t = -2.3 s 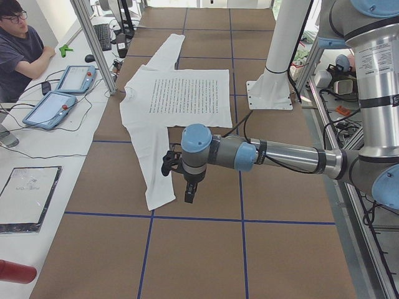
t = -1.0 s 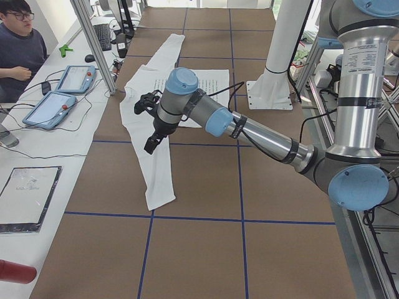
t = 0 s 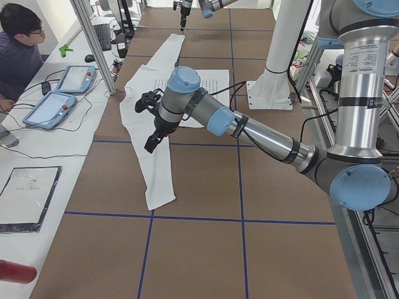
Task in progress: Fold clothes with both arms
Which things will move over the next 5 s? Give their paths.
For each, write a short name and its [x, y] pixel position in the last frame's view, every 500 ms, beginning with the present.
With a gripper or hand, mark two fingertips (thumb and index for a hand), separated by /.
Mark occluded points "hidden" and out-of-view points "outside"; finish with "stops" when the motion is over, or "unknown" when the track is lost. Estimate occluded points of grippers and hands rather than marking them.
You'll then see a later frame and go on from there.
hand on the left: [12, 102]/[14, 106] [21, 85]/[25, 89] [31, 69]/[36, 71] [36, 57]/[43, 59] [31, 57]/[38, 59] [26, 57]/[32, 60] [21, 62]/[27, 66] [16, 82]/[20, 86] [22, 85]/[26, 89] [49, 60]/[54, 63] [64, 48]/[69, 51]
robot's left gripper: [150, 151]/[164, 137] [149, 151]/[163, 136] [149, 151]/[163, 136] [149, 151]/[163, 136] [150, 152]/[163, 137] [150, 153]/[163, 138] [151, 155]/[164, 140] [152, 158]/[165, 143] [152, 159]/[165, 143] [152, 157]/[165, 142] [148, 143]/[163, 130]
robot's right gripper: [182, 33]/[181, 27] [182, 38]/[182, 33] [183, 40]/[182, 36] [182, 40]/[182, 38] [179, 36]/[179, 36] [167, 29]/[167, 29] [155, 38]/[155, 38] [157, 63]/[157, 63] [164, 90]/[164, 89] [166, 95]/[168, 90] [157, 82]/[162, 74]

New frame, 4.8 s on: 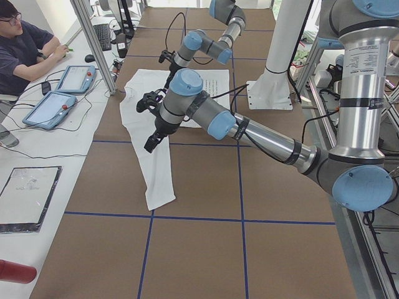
white long-sleeve shirt: [169, 115] [169, 115] [169, 115] [169, 115] [169, 115] [169, 115] [169, 115] [169, 114] [170, 111] [171, 108] [172, 104]
green plastic tool: [65, 50] [78, 49] stops
hand on the left: [64, 47]/[69, 49] [64, 50]/[69, 53] [62, 52]/[67, 55] [61, 53]/[66, 57] [61, 54]/[67, 58] [60, 54]/[65, 56] [58, 53]/[63, 55] [57, 53]/[62, 54] stops
hand on the right: [37, 59]/[41, 63] [36, 60]/[39, 63] [37, 57]/[36, 62] [39, 55]/[36, 60] [45, 54]/[43, 60] [49, 53]/[47, 59] [54, 52]/[52, 57] [56, 51]/[56, 56] [57, 50]/[57, 56] stops
robot's left gripper: [149, 150]/[163, 136] [154, 143]/[167, 129] [153, 166]/[162, 151] [158, 191]/[166, 176] [164, 203]/[171, 189] [168, 202]/[173, 191] [169, 199]/[172, 193] [172, 195]/[172, 195] [169, 176]/[169, 176] [156, 141]/[156, 141] [149, 96]/[149, 96]
robot's right gripper: [163, 92]/[167, 83] [153, 69]/[158, 61] [157, 41]/[159, 35] [163, 24]/[163, 18] [165, 22]/[164, 16] stops

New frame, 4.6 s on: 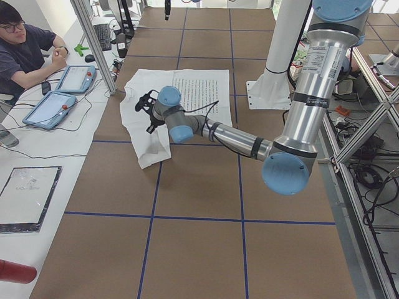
white long-sleeve shirt: [171, 107] [172, 104] [174, 100] stops
robot's left gripper: [152, 129]/[153, 129] [151, 88]/[151, 88] [158, 68]/[158, 68] [173, 66]/[173, 66] [184, 70]/[186, 65] [173, 77]/[179, 66] [159, 88]/[169, 79] [147, 99]/[161, 90] stops
robot's right gripper: [167, 22]/[166, 16] [167, 22]/[166, 16] [166, 22]/[166, 16] [166, 23]/[166, 16] [167, 24]/[166, 18] [167, 33]/[168, 27] [166, 53]/[169, 46] [167, 76]/[171, 67] [171, 87]/[175, 77] [173, 89]/[176, 78] [173, 81]/[173, 68]

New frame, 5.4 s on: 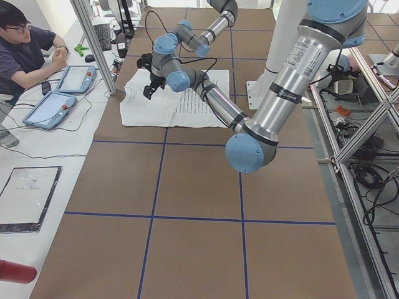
robot's left gripper: [149, 99]/[162, 89] [156, 98]/[167, 88] [182, 97]/[189, 84] [205, 100]/[209, 87] [222, 114]/[223, 102] [227, 124]/[226, 112] [227, 126]/[227, 116] [227, 128]/[227, 119] [227, 128]/[227, 121] [227, 122]/[227, 122] [227, 116]/[227, 116]
robot's right gripper: [169, 69]/[167, 57] [169, 60]/[168, 49] [192, 48]/[193, 40] [208, 53]/[209, 47] [217, 59]/[218, 52] [219, 60]/[220, 53] stops

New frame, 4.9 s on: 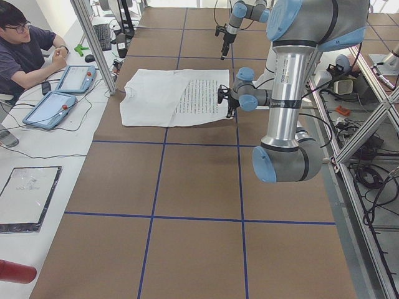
white long-sleeve shirt: [175, 98] [174, 97] [174, 97] [174, 97] [174, 97] [174, 97] [174, 97] [174, 97] [189, 93] [198, 91] [190, 93]
robot's left gripper: [227, 117]/[227, 117] [226, 111]/[226, 111] [225, 108]/[225, 107] [225, 108]/[225, 107] [225, 108]/[225, 108] [225, 108]/[225, 108] [225, 108]/[225, 108] [225, 108]/[225, 107] [240, 94]/[240, 94] [245, 79]/[245, 78] [208, 80]/[208, 79]
robot's right gripper: [222, 61]/[222, 54] [224, 64]/[224, 58] [223, 70]/[224, 66] [224, 72]/[224, 68] [226, 73]/[226, 69] [228, 74]/[227, 70] [226, 73]/[226, 72] [224, 70]/[224, 70] [233, 50]/[233, 49] [233, 36]/[233, 36] [210, 32]/[210, 32]

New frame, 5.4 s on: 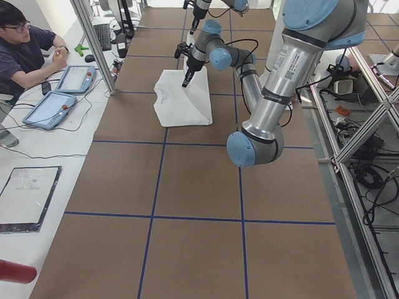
white long-sleeve shirt: [183, 96] [183, 97] [183, 97] [183, 98] [183, 98] [183, 98] [183, 98] [183, 98] [182, 98] [178, 104] [175, 108]
robot's left gripper: [184, 87]/[184, 86] [172, 99]/[172, 99] [165, 112]/[166, 111] [163, 117]/[164, 116] [168, 115]/[173, 107] [192, 118]/[196, 107] [204, 122]/[207, 110] [204, 123]/[207, 114] [205, 120]/[205, 119] [198, 123]/[198, 123] [162, 133]/[162, 133]
robot's right gripper: [191, 35]/[191, 35] [177, 51]/[177, 51] [172, 59]/[172, 59] [171, 64]/[172, 63] [171, 64]/[172, 55] stops

